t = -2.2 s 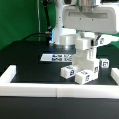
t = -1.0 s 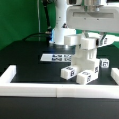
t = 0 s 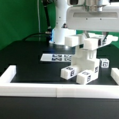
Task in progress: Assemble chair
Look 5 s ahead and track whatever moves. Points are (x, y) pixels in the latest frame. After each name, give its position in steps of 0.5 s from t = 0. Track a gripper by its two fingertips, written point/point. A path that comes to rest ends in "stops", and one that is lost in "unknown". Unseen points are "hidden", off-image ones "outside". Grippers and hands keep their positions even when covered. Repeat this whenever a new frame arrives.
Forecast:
white chair backrest frame: (91, 40) (90, 41) (90, 41) (89, 41) (90, 41) (89, 42) (88, 46) (86, 48) (85, 50) (84, 52) (84, 53)
white chair seat with legs: (83, 66) (83, 66) (83, 66) (83, 66) (83, 66) (83, 66) (82, 66) (81, 67) (80, 67) stops
gripper: (91, 44)/(99, 45) (91, 44)/(99, 45) (90, 44)/(99, 45) (89, 44)/(98, 45) (90, 44)/(98, 45) (90, 44)/(98, 45) (88, 50)/(97, 51) (87, 52)/(95, 53) (86, 54)/(95, 56) (85, 57)/(94, 58) (86, 59)/(95, 60)

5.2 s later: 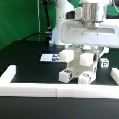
white chair backrest frame: (84, 54) (84, 54) (84, 54) (84, 54) (84, 54) (84, 54) (84, 54) (84, 54) (84, 54) (83, 54) (81, 55)
white chair seat with legs: (80, 67) (80, 67) (80, 67) (80, 67) (80, 67) (80, 67) (80, 67) (80, 67) (80, 67) (79, 68) (77, 69)
gripper: (86, 59)/(95, 60) (81, 58)/(99, 60) (80, 56)/(99, 58) (83, 41)/(103, 42) (95, 34)/(113, 34) (96, 34)/(113, 34) (103, 39)/outside (105, 47)/outside (101, 50)/(117, 53) (99, 51)/(114, 53) (95, 51)/(111, 53)

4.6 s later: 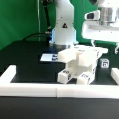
white chair backrest frame: (83, 54) (80, 55) (77, 57) (75, 57) (73, 57) stops
white chair seat with legs: (79, 68) (76, 70) (73, 71) (71, 71) (69, 71) stops
gripper: (98, 51)/(114, 53) (95, 51)/(111, 53) (91, 51)/(108, 53) (90, 52)/(107, 54) (94, 48)/(111, 50) (100, 50)/(117, 51) (102, 52)/outside (103, 53)/outside (101, 57)/(117, 58) (99, 61)/(115, 62) (101, 62)/(116, 63)

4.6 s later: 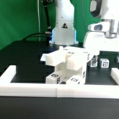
white tagged cube nut: (104, 63) (104, 63) (104, 63) (105, 63) (105, 63) (105, 63) (107, 61) (108, 47) (106, 42) (95, 39) (92, 39)
gripper: (100, 61)/(115, 62) (101, 62)/(116, 63) (101, 63)/(117, 63) (99, 64)/(114, 65) (99, 64)/(114, 65) (103, 64)/(109, 64) (104, 62)/(111, 63) (107, 48)/(114, 48) (103, 43)/(110, 43) (96, 40)/(103, 40) (88, 41)/(96, 40)

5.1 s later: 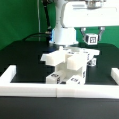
white chair backrest frame: (72, 57) (72, 57) (72, 57) (72, 57) (72, 57) (72, 56) (72, 57) (71, 57) (70, 57) stops
white chair seat with legs: (68, 71) (68, 71) (68, 71) (68, 71) (68, 71) (68, 71) (67, 71) (67, 71) (66, 71) stops
white tagged cube nut: (92, 39) (88, 40) (84, 41) (82, 43) (83, 45) (82, 46) (82, 46) (82, 46) (80, 47) stops
gripper: (88, 41)/(96, 40) (80, 41)/(88, 41) (78, 43)/(86, 42) (77, 44)/(86, 44) (78, 47)/(87, 47) (78, 48)/(86, 48) (77, 48)/(86, 48) (77, 48)/(85, 48) (76, 48)/(84, 48) stops

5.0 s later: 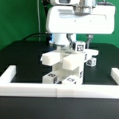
white chair backrest frame: (70, 56) (70, 56) (70, 56) (71, 56) (72, 56) stops
white chair seat with legs: (65, 71) (65, 71) (65, 71) (66, 71) (67, 71) (67, 71) (67, 71) (67, 71) (67, 71) (67, 71) (66, 70)
gripper: (75, 49)/(83, 49) (75, 48)/(83, 49) (75, 48)/(84, 49) (75, 48)/(83, 49) (77, 48)/(83, 49) (78, 48)/(84, 49) (73, 47)/(90, 50) (71, 48)/(92, 49) (71, 48)/(92, 49) (70, 48)/(90, 48) (76, 48)/(84, 48)

